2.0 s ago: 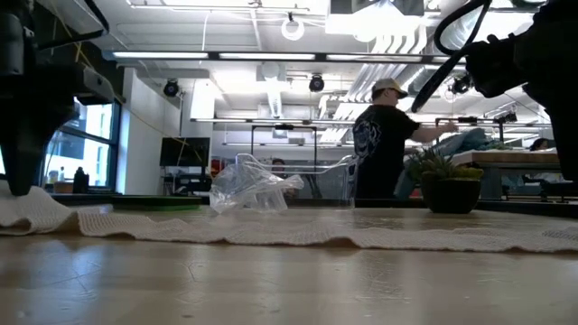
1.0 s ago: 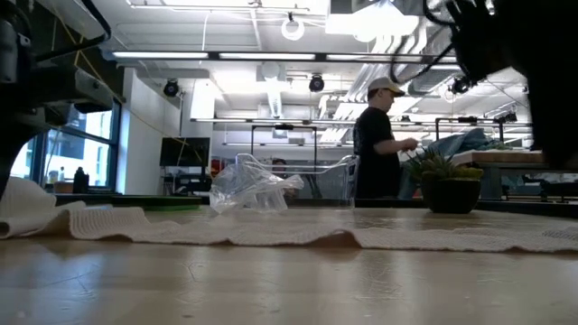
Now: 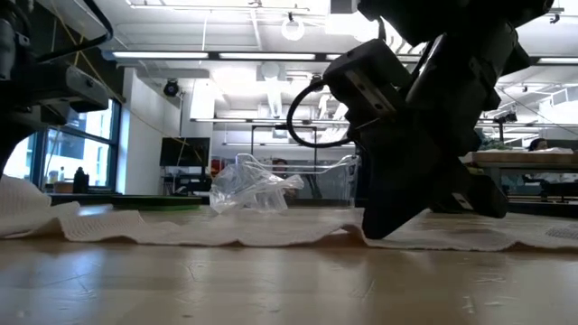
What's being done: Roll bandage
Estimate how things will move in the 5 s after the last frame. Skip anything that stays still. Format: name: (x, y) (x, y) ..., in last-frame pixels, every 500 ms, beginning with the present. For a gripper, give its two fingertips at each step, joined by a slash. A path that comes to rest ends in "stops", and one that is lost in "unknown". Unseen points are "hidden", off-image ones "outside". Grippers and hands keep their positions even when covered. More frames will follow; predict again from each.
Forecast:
beige elastic bandage: (230, 230) (199, 226) (181, 221) (194, 197) (199, 190) (204, 220) (219, 242) (221, 243) (220, 238) (228, 229) (237, 229)
robot's left gripper: outside outside (2, 132)/(11, 130) outside (4, 93)/(14, 90) outside outside outside outside outside outside
robot's right gripper: (370, 242)/(370, 242) (373, 245)/(373, 245) (372, 247)/(372, 247) (412, 262)/(412, 262) (459, 275)/(459, 275) (441, 264)/(441, 264) (381, 207)/(381, 207) (252, 199)/(252, 199) (319, 267)/(319, 267) stops

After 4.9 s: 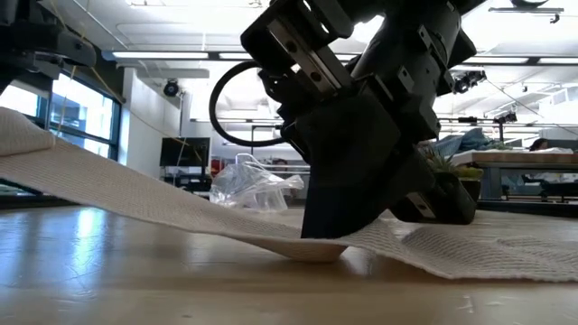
beige elastic bandage: (235, 222) (247, 252) (262, 255) (263, 255) (242, 249) (218, 236) (217, 232) (230, 240) (244, 248) stops
robot's left gripper: outside outside outside outside outside (13, 120)/(34, 117) (91, 117)/(107, 111) (104, 120)/(132, 105) (74, 134)/(99, 126) (67, 154)/(87, 144) (83, 212)/(101, 197)
robot's right gripper: (319, 267)/(320, 267) (321, 270)/(321, 270) (309, 263)/(309, 263) (317, 268)/(317, 268) (298, 254)/(298, 254) (300, 252)/(300, 252) (300, 252)/(300, 252) (303, 252)/(303, 252) (320, 194)/(320, 194) (328, 140)/(328, 140) (328, 129)/(328, 129)

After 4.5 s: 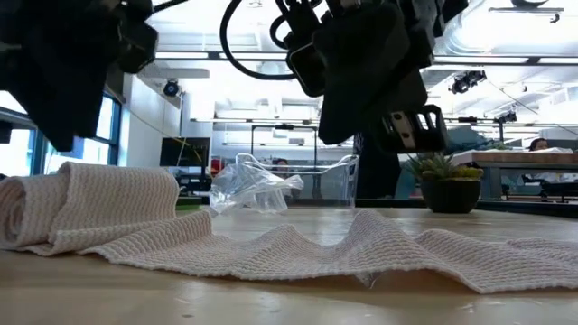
beige elastic bandage: (244, 248) (244, 248) (244, 248) (237, 244) (228, 238) (229, 239) (219, 237) (196, 231) (203, 233) (209, 236) (212, 237)
robot's left gripper: (67, 154)/(87, 144) (83, 212)/(101, 197) (71, 232)/(90, 222) (14, 229)/(14, 229) outside outside outside (48, 113)/(48, 113) (100, 144)/(103, 141) (116, 180)/(134, 166) (130, 92)/(144, 77)
robot's right gripper: (328, 140)/(328, 140) (328, 129)/(328, 129) (327, 132)/(327, 132) (337, 111)/(337, 111) (398, 157)/(398, 157) (366, 167)/(366, 167) (362, 187)/(362, 187) (354, 188)/(354, 188) (349, 188)/(349, 188) stops

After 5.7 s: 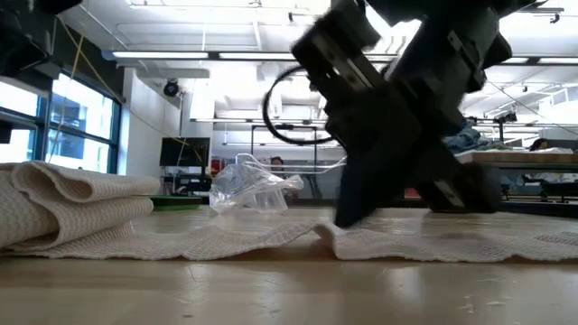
beige elastic bandage: (212, 237) (212, 237) (212, 237) (212, 237) (212, 237) (211, 236) (209, 235) (208, 235) (212, 235) (239, 229) (237, 229)
robot's left gripper: outside outside outside outside (16, 242)/(16, 242) (16, 241)/(16, 241) (22, 237)/(22, 237) (40, 219)/(40, 219) (60, 200)/(60, 200) (137, 180)/(137, 180) (99, 108)/(99, 108)
robot's right gripper: (336, 222)/(336, 222) (410, 262)/(410, 262) (405, 262)/(405, 262) (396, 258)/(396, 258) (403, 254)/(403, 254) (358, 194)/(358, 194) (332, 240)/(332, 240) (338, 247)/(338, 247) (350, 252)/(350, 252) (353, 254)/(353, 254) (362, 246)/(362, 246)

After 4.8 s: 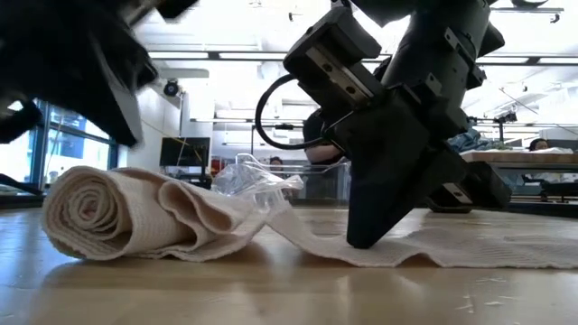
beige elastic bandage: (237, 229) (237, 229) (237, 229) (237, 229) (237, 229) (237, 229) (240, 230) (242, 230) (243, 232) (226, 234) (215, 207)
robot's left gripper: (136, 153)/(136, 153) (82, 141)/(87, 138) (36, 135)/(87, 98) (73, 150)/(132, 111) (120, 146)/(173, 100) (94, 168)/(153, 125) (109, 212)/(173, 168) (90, 240)/(158, 199) (114, 235)/(141, 219) (105, 231)/(112, 227) (71, 187)/(78, 184)
robot's right gripper: (355, 247)/(355, 247) (359, 243)/(359, 243) (338, 218)/(338, 218) (321, 196)/(321, 196) (390, 181)/(390, 181) (411, 221)/(411, 221) (405, 218)/(405, 218) (406, 218)/(406, 218) (402, 215)/(402, 215) (386, 264)/(386, 264) (400, 272)/(400, 272)

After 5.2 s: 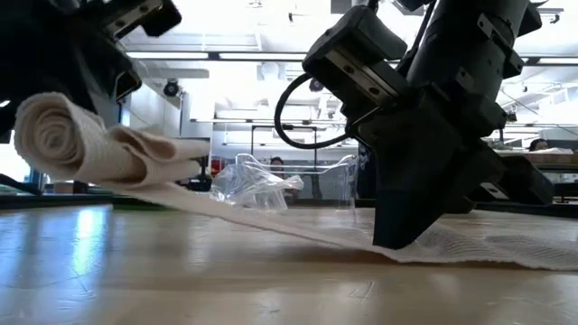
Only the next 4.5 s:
beige elastic bandage: (212, 193) (257, 181) (235, 184) (191, 213) (194, 227) (178, 204) (192, 210) (219, 223) (219, 233) (230, 237)
robot's left gripper: (100, 157)/(106, 153) (164, 116)/(169, 113) (139, 130)/(144, 127) outside outside (99, 111)/(104, 108) (47, 122)/(52, 120) (22, 119)/(27, 118) outside outside
robot's right gripper: (393, 271)/(393, 271) (386, 270)/(386, 270) (377, 254)/(377, 254) (296, 247)/(296, 247) (232, 255)/(232, 255) (228, 252)/(228, 252) (220, 249)/(220, 249) (212, 248)/(212, 248) (235, 243)/(235, 243) (289, 204)/(289, 204)

